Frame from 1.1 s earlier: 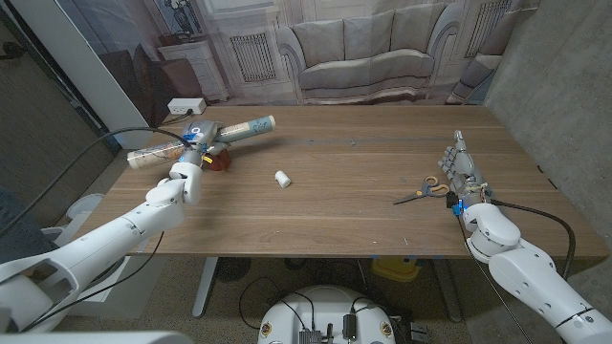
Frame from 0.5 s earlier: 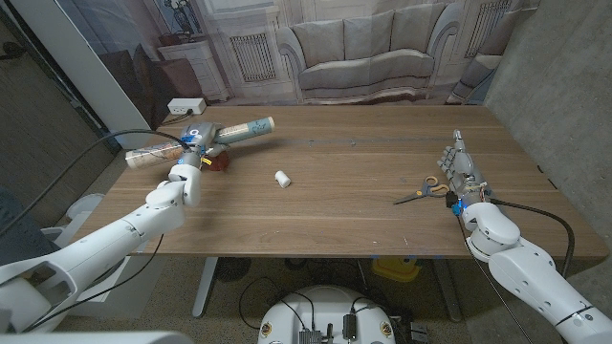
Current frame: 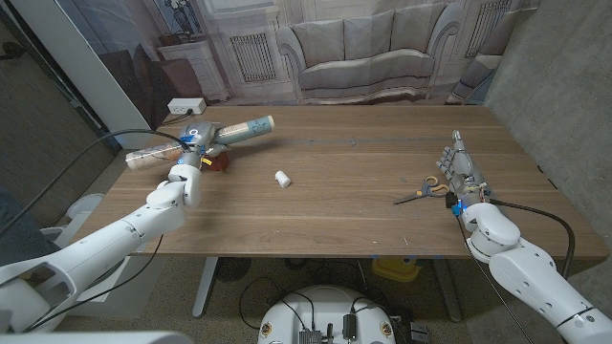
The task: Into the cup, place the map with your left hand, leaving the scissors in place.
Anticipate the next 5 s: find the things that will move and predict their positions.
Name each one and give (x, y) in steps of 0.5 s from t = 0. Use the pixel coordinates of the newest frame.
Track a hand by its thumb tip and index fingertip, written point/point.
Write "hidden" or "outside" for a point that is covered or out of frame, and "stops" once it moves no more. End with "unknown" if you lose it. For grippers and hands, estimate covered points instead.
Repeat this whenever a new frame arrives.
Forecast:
left robot hand: (229, 147)/(219, 131) (233, 146)/(222, 129) (235, 147)/(223, 129) (236, 148)/(221, 129) (238, 141)/(218, 126) (240, 139)/(217, 125) (239, 137)/(216, 123) (236, 135)/(216, 120) (233, 133)/(215, 116) (232, 129)/(215, 110) (232, 123)/(213, 103)

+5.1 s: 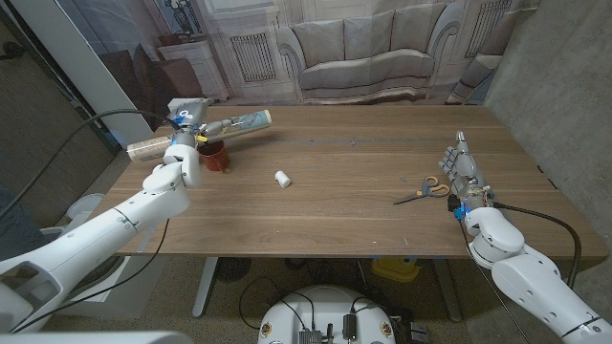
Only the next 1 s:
left robot hand: (231, 121)/(213, 101) (237, 108)/(210, 90) (236, 97)/(209, 77)

